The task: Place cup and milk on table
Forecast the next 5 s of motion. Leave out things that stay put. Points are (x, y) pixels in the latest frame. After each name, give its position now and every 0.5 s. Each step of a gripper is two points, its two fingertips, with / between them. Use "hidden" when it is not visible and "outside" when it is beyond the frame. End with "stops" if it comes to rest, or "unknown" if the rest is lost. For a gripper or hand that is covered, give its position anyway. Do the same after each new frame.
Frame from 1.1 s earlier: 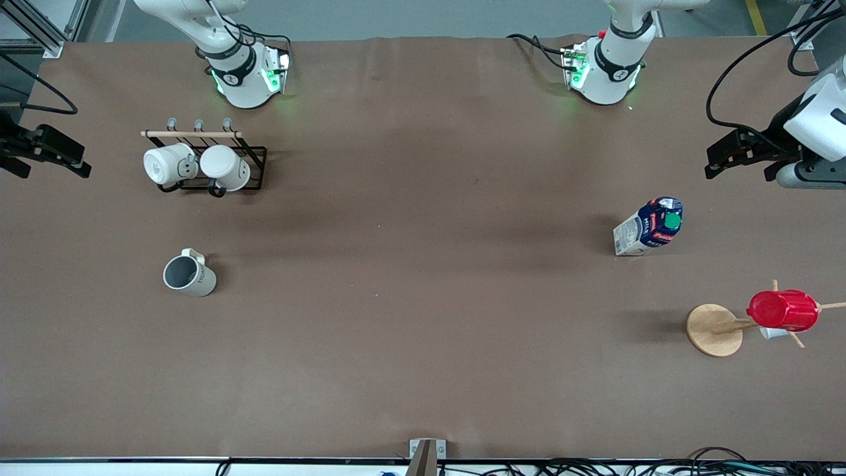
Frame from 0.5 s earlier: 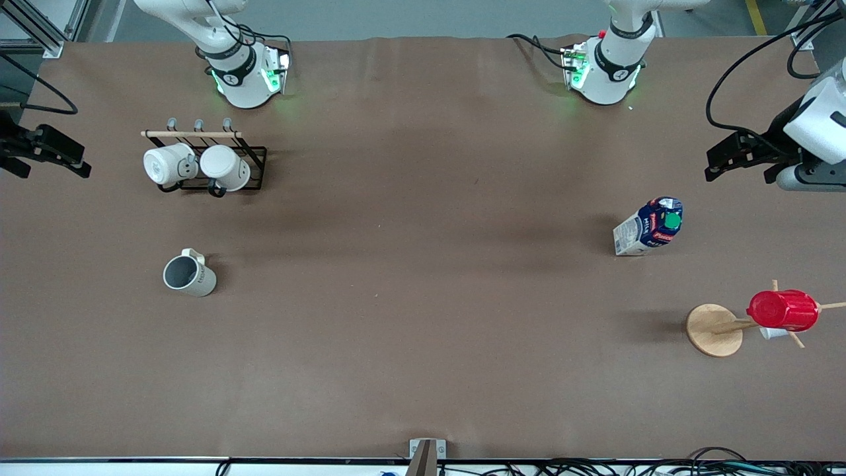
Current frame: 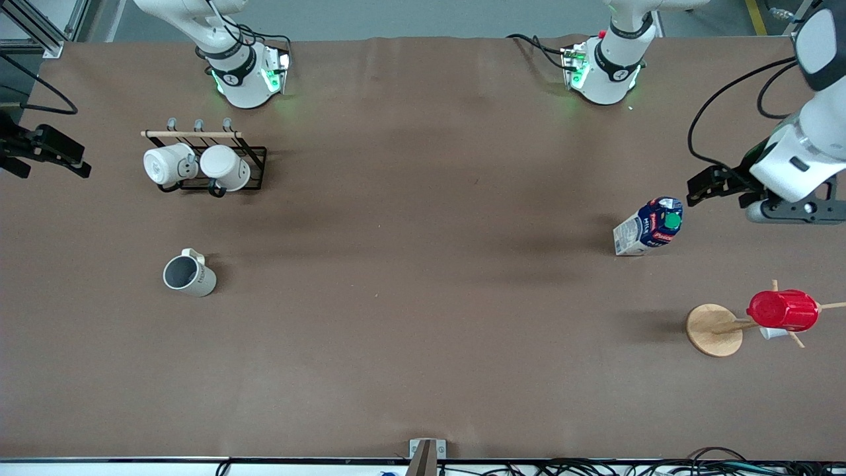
grey mug: (189, 274) (189, 274) (189, 274) (189, 274) (189, 273) (189, 273) (192, 267) (274, 254) (382, 235) (411, 232) (414, 231)
blue and white milk carton: (648, 227) (648, 227) (648, 227) (648, 228) (652, 231) (656, 234) (630, 235) (570, 228) (511, 226) (475, 225) (468, 225)
robot's left gripper: (690, 203)/(738, 204) (665, 221)/(708, 222) (660, 223)/(699, 223) (648, 220)/(686, 220) (646, 222)/(678, 222) (661, 224)/(671, 224) (636, 222)/(645, 223) (572, 208)/(582, 210) (510, 208)/(519, 209) (470, 211)/(479, 213) (464, 209)/(473, 211)
robot's right gripper: (30, 173)/(87, 173) (32, 175)/(88, 174) (68, 192)/(118, 190) (122, 246)/(163, 240) (137, 272)/(175, 266) (161, 278)/(181, 275) (172, 272)/(174, 272) (250, 260)/(252, 260) (364, 234)/(366, 235) (398, 231)/(401, 231) (393, 231)/(416, 234)

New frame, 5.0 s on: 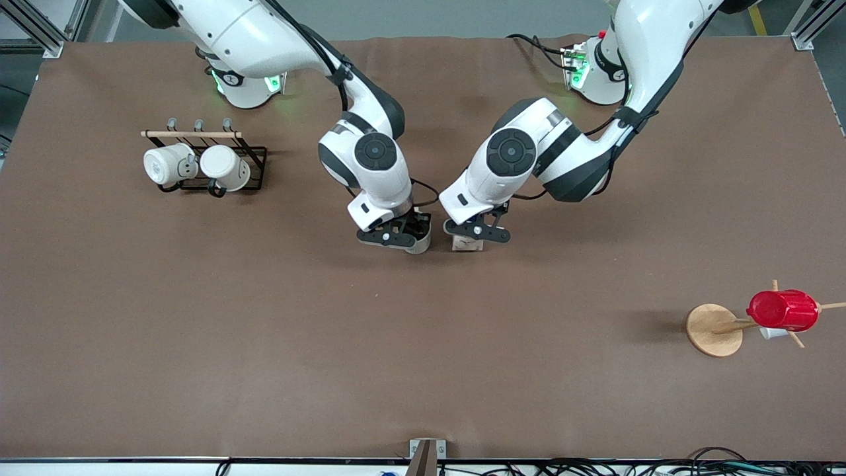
robot's left gripper: (464, 209)/(473, 211) (456, 213)/(465, 215) (449, 209)/(459, 211) (447, 208)/(458, 211) (442, 206)/(458, 210) (432, 211)/(471, 219) (509, 238)/(557, 243) (612, 224)/(664, 229) (698, 180)/(753, 182) (709, 166)/(764, 169) (711, 183)/(767, 187)
robot's right gripper: (392, 231)/(416, 234) (316, 224)/(357, 231) (151, 229)/(200, 238) (46, 191)/(101, 193) (56, 193)/(111, 196) (59, 192)/(113, 195) (63, 192)/(117, 195) (63, 192)/(117, 195) (65, 191)/(118, 194) (64, 183)/(118, 186) (64, 183)/(118, 186)

